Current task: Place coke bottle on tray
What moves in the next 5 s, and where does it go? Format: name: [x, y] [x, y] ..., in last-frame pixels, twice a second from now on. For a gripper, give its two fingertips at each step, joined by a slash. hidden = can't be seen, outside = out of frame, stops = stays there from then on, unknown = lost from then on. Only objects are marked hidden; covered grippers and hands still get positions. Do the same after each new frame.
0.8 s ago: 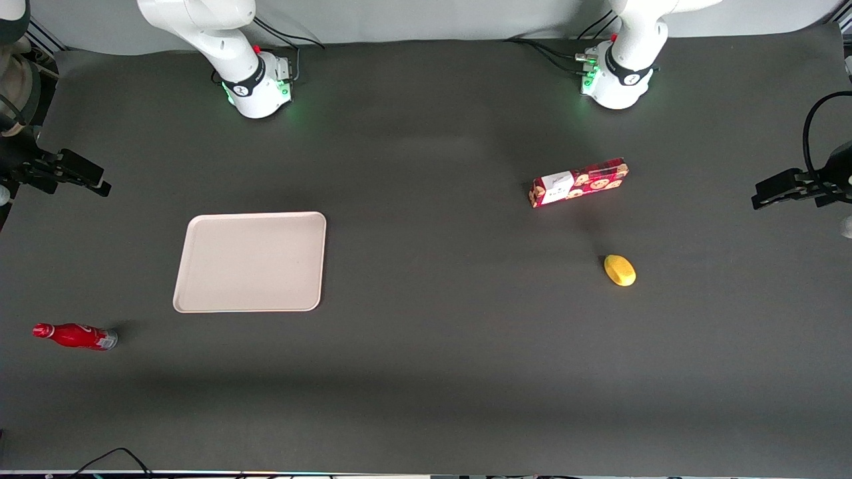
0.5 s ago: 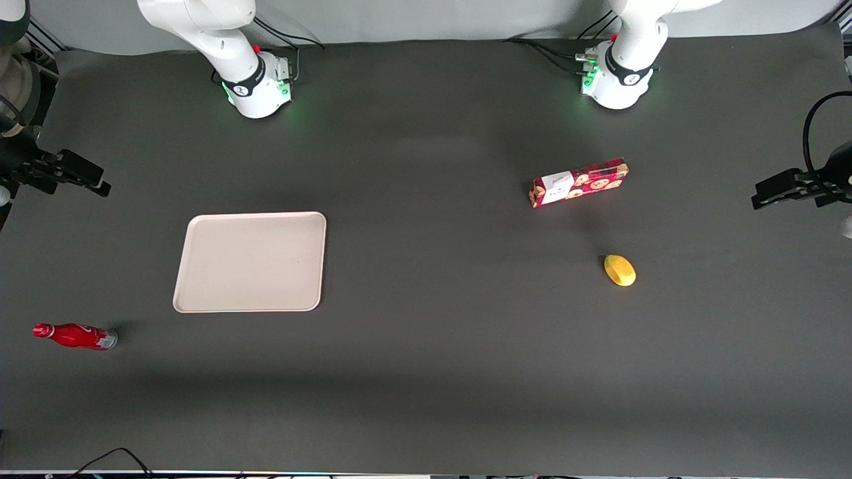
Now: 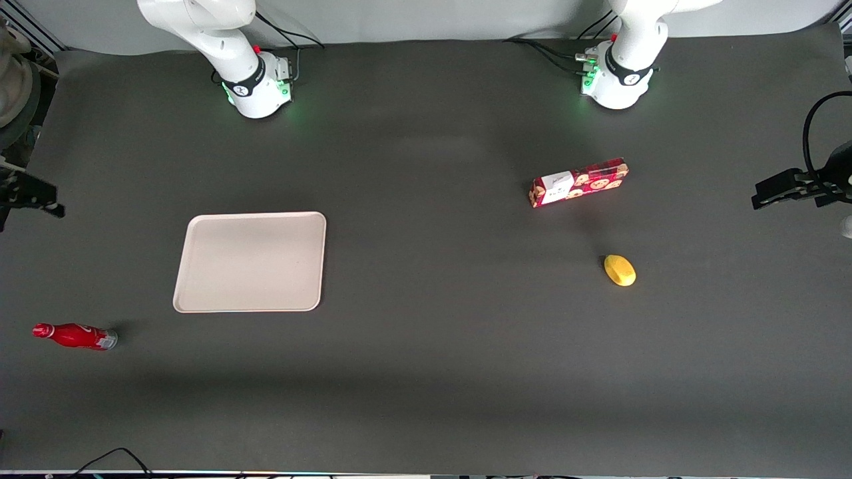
red coke bottle: [77, 337] [77, 337] [77, 337] [77, 337] [77, 337] [77, 337] [77, 337] [77, 337] [80, 333] [82, 315] [81, 279]
gripper: [8, 227]/[63, 214] outside/[36, 270] outside/[36, 297] outside/[37, 320] [2, 332]/[46, 320] [19, 337]/[61, 326] [26, 342]/[68, 331] [37, 341]/[65, 333] [48, 339]/[62, 335] [36, 325]/[50, 321] outside

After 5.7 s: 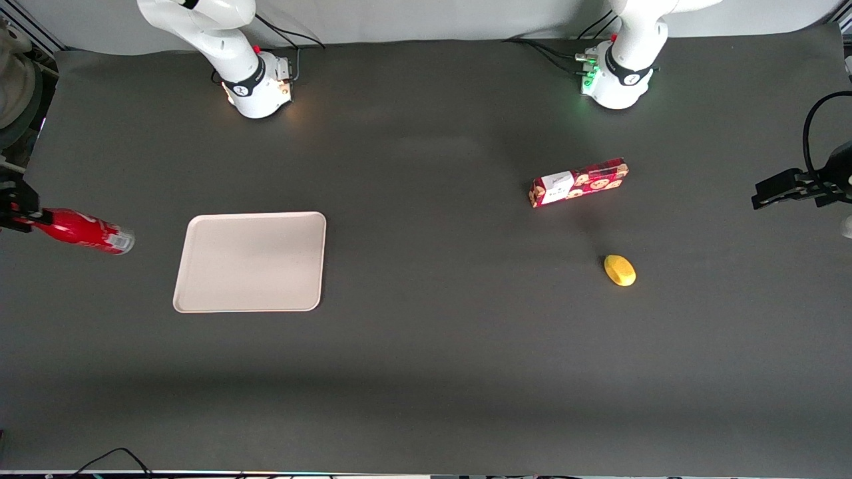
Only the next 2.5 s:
red coke bottle: [80, 230] [122, 264] [156, 274] [178, 277] [184, 274] [185, 269]
gripper: [31, 226]/[49, 220] [89, 269]/[105, 264] [135, 280]/[148, 276] [153, 279]/[166, 275] [156, 278]/[172, 274] [130, 282]/[170, 273]

